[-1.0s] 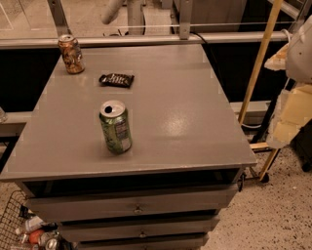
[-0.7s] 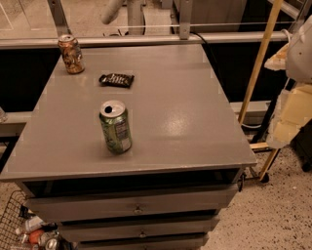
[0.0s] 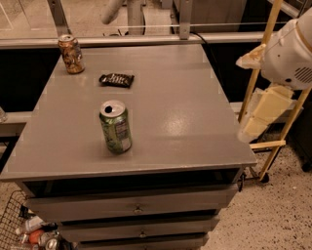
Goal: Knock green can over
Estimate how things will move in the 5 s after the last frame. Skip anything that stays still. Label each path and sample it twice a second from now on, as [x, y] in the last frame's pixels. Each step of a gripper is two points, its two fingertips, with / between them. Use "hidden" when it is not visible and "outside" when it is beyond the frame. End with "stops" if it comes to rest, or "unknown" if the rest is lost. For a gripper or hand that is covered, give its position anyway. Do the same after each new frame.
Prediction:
green can: [116, 127] [116, 127] [116, 127] [116, 127] [116, 127] [116, 127] [116, 128] [115, 128] [115, 128] [122, 118] [127, 117]
robot gripper: [243, 139]/[238, 63] [203, 142]/[199, 73] [181, 145]/[180, 78] [169, 147]/[170, 81] [149, 150]/[153, 86] [131, 155]/[139, 93] [120, 153]/[129, 100] [112, 147]/[121, 107] [105, 142]/[113, 114] [115, 133]/[119, 107] [124, 133]/[124, 107]

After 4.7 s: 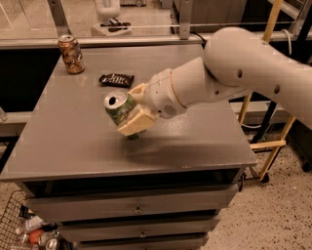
green can: [125, 115] [127, 118] [129, 122] [129, 128] [127, 131] [126, 129] [126, 133] [126, 138] [125, 144] [124, 136] [124, 138]
robot gripper: [120, 130]/[122, 105] [125, 134]/[124, 108] [129, 139]/[126, 113] [130, 145]/[125, 118] [128, 147]/[123, 121] [127, 146]/[123, 120] [129, 149]/[121, 115] [133, 154]/[118, 107] [136, 159]/[116, 100] [146, 156]/[127, 95] [167, 154]/[153, 87]

